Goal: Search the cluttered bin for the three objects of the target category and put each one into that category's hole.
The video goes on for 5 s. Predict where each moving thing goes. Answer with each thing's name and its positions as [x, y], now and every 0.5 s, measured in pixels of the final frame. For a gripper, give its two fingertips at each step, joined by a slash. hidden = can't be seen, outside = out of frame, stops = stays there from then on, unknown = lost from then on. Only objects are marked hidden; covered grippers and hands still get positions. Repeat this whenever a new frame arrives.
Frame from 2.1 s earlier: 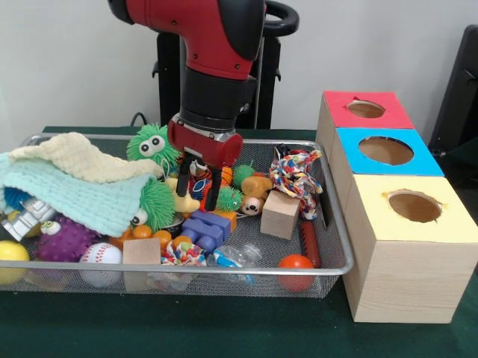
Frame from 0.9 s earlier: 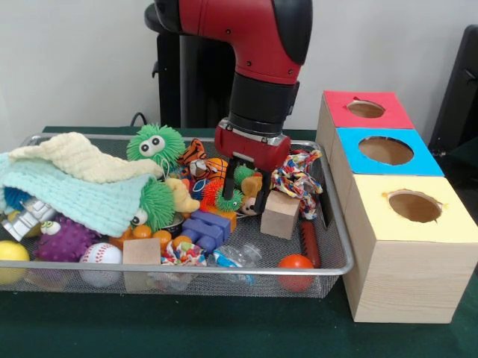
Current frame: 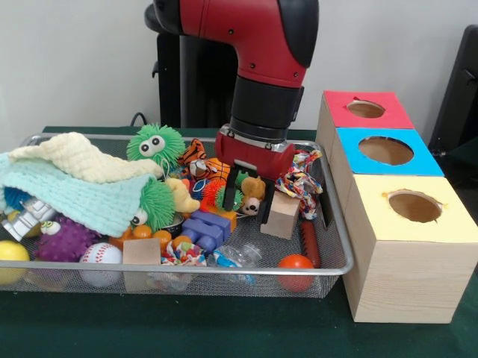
gripper: [252, 218]/[227, 208] [252, 214]/[227, 204] [255, 218]/[232, 208] [248, 227]/[227, 215] [242, 240]/[222, 228] [235, 252]/[214, 239] [232, 258]/[211, 244] [232, 258]/[211, 245] [232, 258]/[211, 245] [234, 259]/[213, 245] [235, 260]/[214, 247]

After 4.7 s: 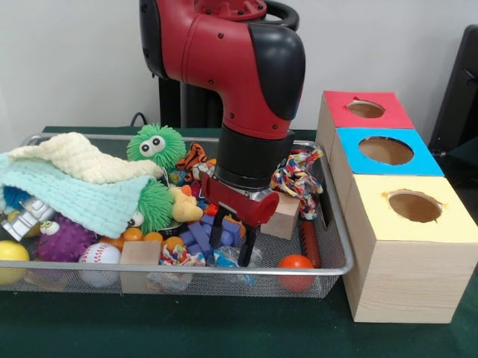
small clear plastic bottle: [238, 263] [237, 264] [237, 266] [248, 263] [255, 262] [255, 262] [256, 259] [257, 258] [259, 259] [266, 259] [276, 254]
orange-red ball: [296, 273] [296, 273] [296, 273] [296, 273] [296, 273] [296, 273] [296, 273] [296, 273] [300, 273] [308, 271] [314, 260]
brown toy sausage: [310, 244] [310, 244] [310, 244] [310, 244] [310, 244] [310, 244] [310, 244] [310, 244] [310, 244] [310, 243] [308, 233]
gripper: [234, 259]/[213, 246] [234, 262]/[213, 250] [232, 269]/[210, 256] [223, 264]/[221, 262] [225, 263]/[225, 263] [225, 263]/[225, 263] [237, 267]/[215, 255] [239, 267]/[216, 255] [243, 273]/[220, 263] [263, 279]/[239, 271] [285, 276]/[261, 271]

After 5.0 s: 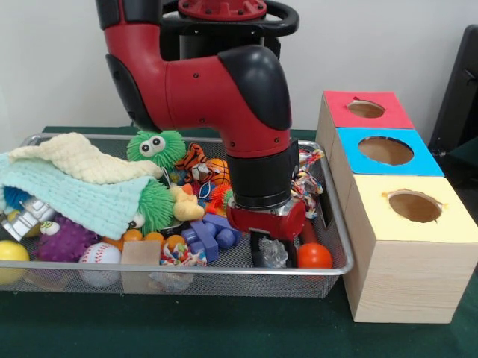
small clear plastic bottle: [276, 254] [287, 243] [282, 239] [260, 250] [254, 252] [253, 250] [237, 254] [226, 256] [224, 257] [225, 257] [233, 261]
orange-red ball: [314, 260] [312, 260] [318, 262] [320, 260] [321, 258] [286, 269] [264, 268] [255, 265] [252, 264] [253, 265] [292, 264]
gripper: [286, 275]/[262, 269] [280, 263]/[280, 263] [292, 261]/[292, 261] [291, 259]/[291, 259] [302, 253]/[276, 250] [297, 246]/[271, 241] [270, 256]/[245, 249] [263, 262]/[239, 253] [259, 262]/[236, 252] [256, 249]/[235, 238] [250, 237]/[230, 226]

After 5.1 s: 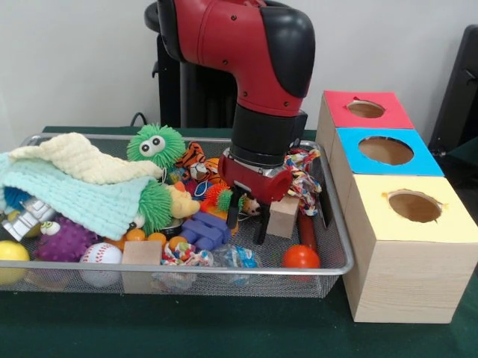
small clear plastic bottle: [235, 263] [233, 263] [233, 263] [230, 268] [227, 269] [226, 268] [226, 268] [225, 263] [224, 261] [230, 264] [232, 265]
orange-red ball: [301, 263] [289, 253] [305, 268] [297, 256] [290, 256] [299, 262] [296, 265] [293, 262] [290, 260] [294, 260] [299, 262]
gripper: [250, 237]/[230, 225] [244, 245]/[226, 233] [238, 259]/[220, 247] [227, 267]/[210, 255] [225, 267]/[209, 256] [226, 264]/[226, 264] [227, 263]/[227, 263] [230, 267]/[217, 258] [229, 265]/[211, 253] [230, 263]/[212, 250] [217, 265]/[199, 253]

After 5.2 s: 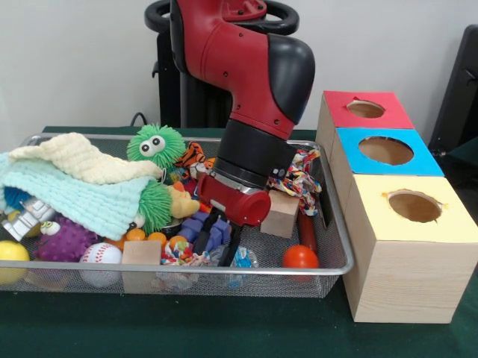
small clear plastic bottle: [232, 266] [233, 266] [233, 266] [235, 266] [238, 265] [240, 266] [266, 259] [274, 257] [273, 257] [275, 257] [283, 253]
orange-red ball: [300, 263] [299, 259] [297, 261] [298, 261] [297, 259] [297, 261] [307, 262] [310, 272] stops
crumpled multicoloured paper: [181, 266] [181, 267] [181, 268] [181, 267] [185, 264] [187, 263] [219, 258] [231, 255] [229, 255] [232, 255] [240, 254]
purple toy building block: [205, 231] [203, 232] [202, 235] [201, 237] [200, 237] [201, 237] [215, 230] [219, 230] stops
gripper: [215, 265]/[197, 252] [205, 265]/[188, 252] [200, 267]/[184, 253] [198, 272]/[181, 259] [199, 273]/[182, 259] [204, 271]/[187, 258] [232, 272]/[214, 259] [246, 272]/[228, 259] [243, 273]/[226, 260] [243, 273]/[228, 260] [252, 273]/[238, 260]

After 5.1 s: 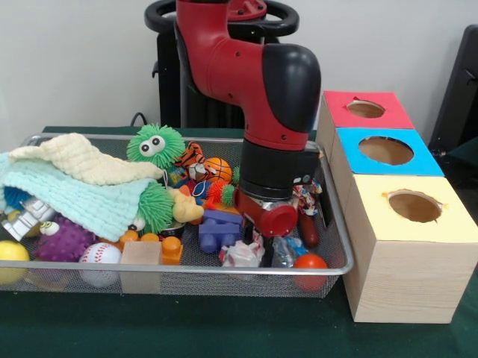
small clear plastic bottle: [285, 252] [290, 246] [291, 242] [289, 242] [286, 243] [285, 239] [279, 237] [266, 243] stops
orange-red ball: [310, 272] [303, 272] [291, 272] [292, 272] [290, 270] stops
crumpled multicoloured paper: [242, 254] [248, 247] [247, 241] [242, 242] [240, 245] [243, 231] [244, 204] [232, 164] [195, 150] [139, 156] [152, 220]
gripper: [261, 271]/[247, 258] [255, 252]/[254, 252] [257, 248]/[257, 248] [250, 249]/[250, 249] [246, 248]/[246, 248] [247, 243]/[247, 243] [250, 194]/[250, 194] [231, 160]/[231, 160] [193, 150]/[193, 150] [142, 150]/[130, 134] [137, 150]/[124, 134]

